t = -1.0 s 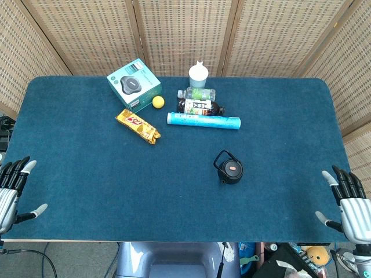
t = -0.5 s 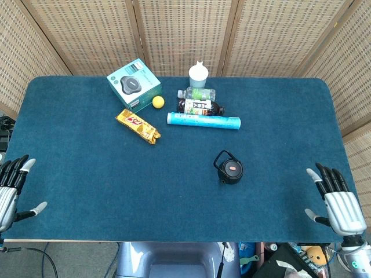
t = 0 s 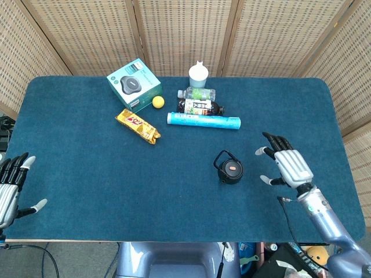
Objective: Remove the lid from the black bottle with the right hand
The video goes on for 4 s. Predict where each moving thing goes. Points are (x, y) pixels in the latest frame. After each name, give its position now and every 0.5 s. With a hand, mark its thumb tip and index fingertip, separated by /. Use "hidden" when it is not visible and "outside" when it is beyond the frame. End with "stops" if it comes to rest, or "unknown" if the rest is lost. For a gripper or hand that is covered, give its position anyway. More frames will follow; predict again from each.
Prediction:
black round lid with orange knob: (232, 169) (232, 169) (232, 169) (232, 169) (233, 169) (234, 168) (236, 164) (249, 159) (263, 164)
right robot hand: (261, 177)/(256, 153) (226, 171)/(223, 158) (225, 173)/(223, 163) (229, 173)/(227, 165) (229, 172)/(228, 165) (231, 171)/(230, 166) (233, 167)/(231, 162) (246, 162)/(244, 157) (260, 167)/(259, 161)

